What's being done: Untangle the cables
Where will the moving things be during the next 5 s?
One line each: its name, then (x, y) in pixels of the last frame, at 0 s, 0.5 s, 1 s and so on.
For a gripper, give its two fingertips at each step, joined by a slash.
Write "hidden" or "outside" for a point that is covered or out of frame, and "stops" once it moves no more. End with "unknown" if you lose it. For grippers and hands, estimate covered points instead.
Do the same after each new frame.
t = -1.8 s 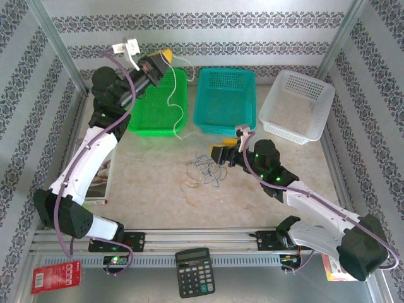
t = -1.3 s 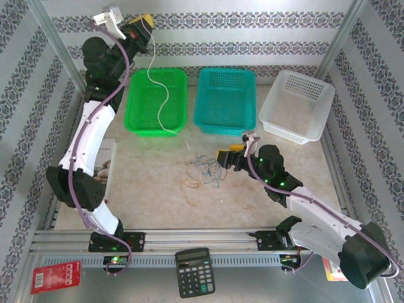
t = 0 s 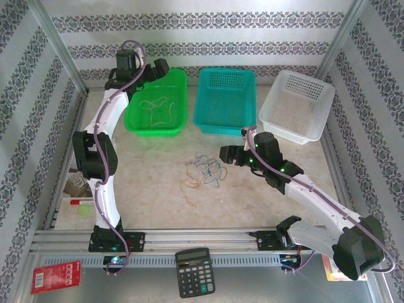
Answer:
robot's left gripper: (148, 73)/(165, 66) (151, 85)/(169, 78) (148, 108)/(165, 100) (148, 124)/(164, 116) (148, 134)/(164, 126) (140, 132)/(155, 122) (136, 130)/(150, 120) (137, 128)/(150, 117) (139, 128)/(151, 117) (145, 132)/(156, 121) (146, 133)/(156, 122)
robot's right gripper: (220, 150)/(233, 150) (212, 150)/(224, 150) (202, 166)/(214, 165) (198, 190)/(207, 187) (191, 204)/(202, 198) (186, 204)/(198, 197) (187, 208)/(196, 202) (193, 205)/(193, 204) (191, 192)/(191, 191) (187, 171)/(187, 171) (184, 184)/(192, 181)

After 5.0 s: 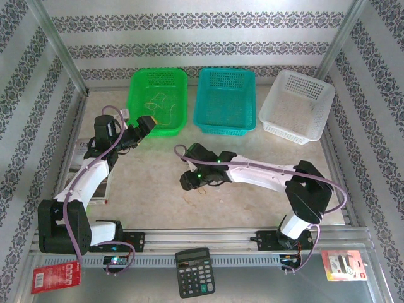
orange cable: (193, 191) (193, 191) (193, 191) (192, 189) (193, 177) (192, 153) (191, 140) (193, 132) (197, 124) (197, 120) (198, 116)
robot's left gripper: (146, 133)/(156, 122) (144, 133)/(155, 122) (144, 133)/(154, 122) (144, 133)/(154, 122) (145, 132)/(155, 121) (159, 138)/(165, 131) (183, 145)/(189, 141) (191, 142)/(192, 141) (193, 129)/(193, 129) (192, 123)/(192, 123) (193, 118)/(193, 118)
robot's right gripper: (184, 184)/(192, 182) (185, 186)/(194, 184) (183, 186)/(192, 184) (186, 183)/(187, 183) (183, 172)/(183, 172) (192, 144)/(192, 144) (192, 131)/(192, 132) (192, 131)/(192, 131) (201, 128)/(206, 131) (207, 129)/(216, 133) (202, 123)/(210, 127)

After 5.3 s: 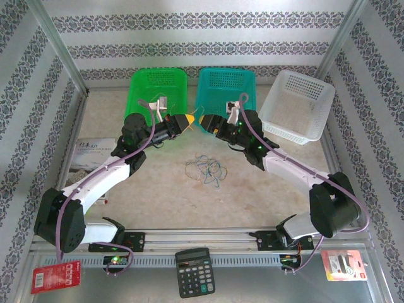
orange cable: (198, 115) (198, 116) (199, 115) (201, 115) (216, 122) (220, 105) (216, 102) (216, 111) stops
robot's left gripper: (194, 118)/(194, 118) (196, 117)/(196, 117) (197, 108)/(197, 108) (197, 105)/(197, 105) (194, 113)/(195, 111) (188, 122)/(193, 119) (181, 122)/(189, 121) (181, 125)/(189, 122) (180, 128)/(189, 125) (163, 147)/(175, 140) (148, 154)/(162, 146)
robot's right gripper: (200, 120)/(208, 124) (197, 115)/(204, 119) (197, 124)/(199, 125) (204, 126)/(204, 126) (220, 108)/(221, 108) (226, 93)/(227, 94) (223, 88)/(223, 88) (215, 92)/(225, 96) (209, 99)/(220, 100) (200, 149)/(211, 147) (193, 153)/(203, 152)

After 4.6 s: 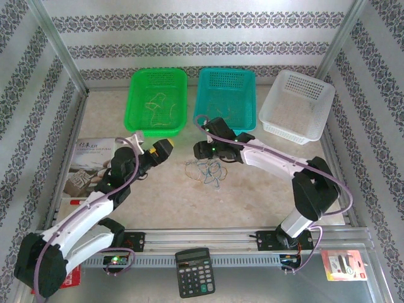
orange cable: (216, 172) (216, 172) (216, 172) (216, 171) (214, 168) (213, 163) (211, 158) (209, 150) (207, 124) (215, 113) (222, 107)
robot's left gripper: (159, 149)/(172, 142) (148, 155)/(162, 146) (148, 156)/(163, 147) (149, 156)/(163, 147) (154, 152)/(168, 145) (171, 151)/(183, 150) (192, 147)/(202, 149) (204, 146)/(211, 148) (209, 144)/(211, 145) stops
robot's right gripper: (198, 151)/(209, 149) (192, 152)/(201, 151) (194, 153)/(200, 152) (196, 153)/(197, 153) (192, 139)/(193, 139) (195, 132)/(195, 132) (195, 131)/(196, 131) (197, 127)/(197, 127) (199, 109)/(199, 109) (206, 79)/(206, 80) (225, 69)/(225, 69)

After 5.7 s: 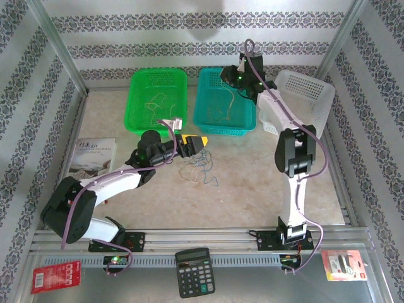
short blue cable: (199, 160) (199, 160) (199, 160) (199, 160) (199, 160) (199, 160) (199, 160) (199, 160) (199, 159) (198, 155) (196, 148)
long blue cable: (207, 168) (207, 168) (207, 168) (207, 168) (207, 168) (207, 168) (207, 168) (207, 168) (207, 167) (206, 163) (203, 160)
pale yellow cable: (191, 172) (191, 172) (191, 172) (191, 172) (191, 172) (191, 172) (191, 172) (192, 171) (192, 170) (192, 167) (195, 161)
robot's left gripper: (198, 137)/(207, 139) (194, 137)/(205, 139) (181, 139)/(195, 139) (164, 142)/(181, 138) (158, 152)/(174, 143) (141, 158)/(155, 143) (140, 159)/(153, 144) (140, 159)/(154, 144) (142, 159)/(156, 144) (158, 151)/(172, 141) (174, 145)/(188, 145)
robot's right gripper: (223, 74)/(225, 75) (221, 74)/(229, 78) (208, 96)/(217, 98) (207, 140)/(216, 140) (194, 157)/(202, 154) (180, 158)/(187, 156) (182, 161)/(188, 158) (185, 162)/(187, 160) (185, 156)/(185, 156) (187, 139)/(187, 139) (194, 125)/(195, 125)

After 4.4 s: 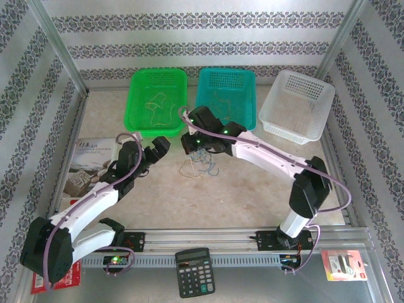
short blue cable: (198, 157) (196, 150) (196, 141) (196, 132) (208, 124) (226, 115) (245, 106) (260, 112) (273, 118) (272, 123) (269, 128)
pale yellow cable: (191, 168) (195, 162) (195, 161) (195, 159) (195, 160) (196, 161) stops
white plastic basket: (297, 107) (297, 107) (297, 107) (297, 107) (297, 107) (297, 107) (297, 107) (297, 107) (297, 107) (295, 108) (289, 113)
robot's left gripper: (153, 152)/(167, 141) (170, 146)/(184, 144) (188, 138)/(200, 141) (199, 141)/(205, 142) (200, 149)/(203, 149) (199, 153)/(202, 153) (197, 150)/(205, 150) (196, 141)/(206, 142) (193, 136)/(203, 138) stops
robot's right gripper: (184, 142)/(185, 142) (193, 128)/(194, 128) (194, 124)/(195, 124) (199, 112)/(199, 112) (204, 83)/(204, 83) (220, 58)/(220, 58) (267, 52)/(267, 53) (291, 58)/(292, 58) (282, 90)/(282, 90) (266, 110)/(266, 110) (257, 126)/(257, 126)

